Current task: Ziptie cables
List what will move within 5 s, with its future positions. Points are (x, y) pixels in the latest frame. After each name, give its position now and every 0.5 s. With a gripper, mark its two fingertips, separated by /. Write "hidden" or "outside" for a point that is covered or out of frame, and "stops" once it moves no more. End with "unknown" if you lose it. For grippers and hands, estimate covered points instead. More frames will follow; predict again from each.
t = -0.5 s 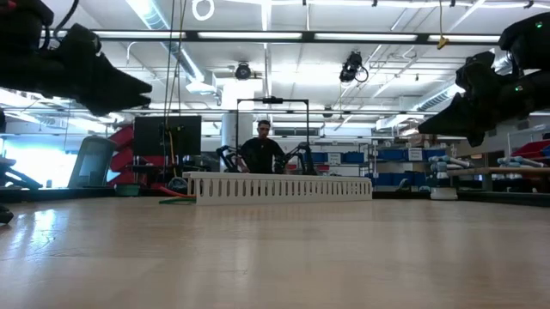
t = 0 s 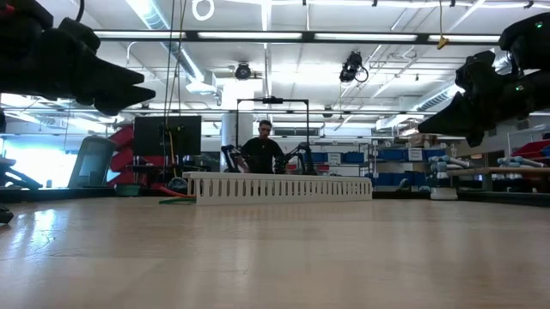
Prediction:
robot's right gripper: (419, 129)/(419, 129) (417, 122)/(417, 122) (415, 115)/(415, 115) stops

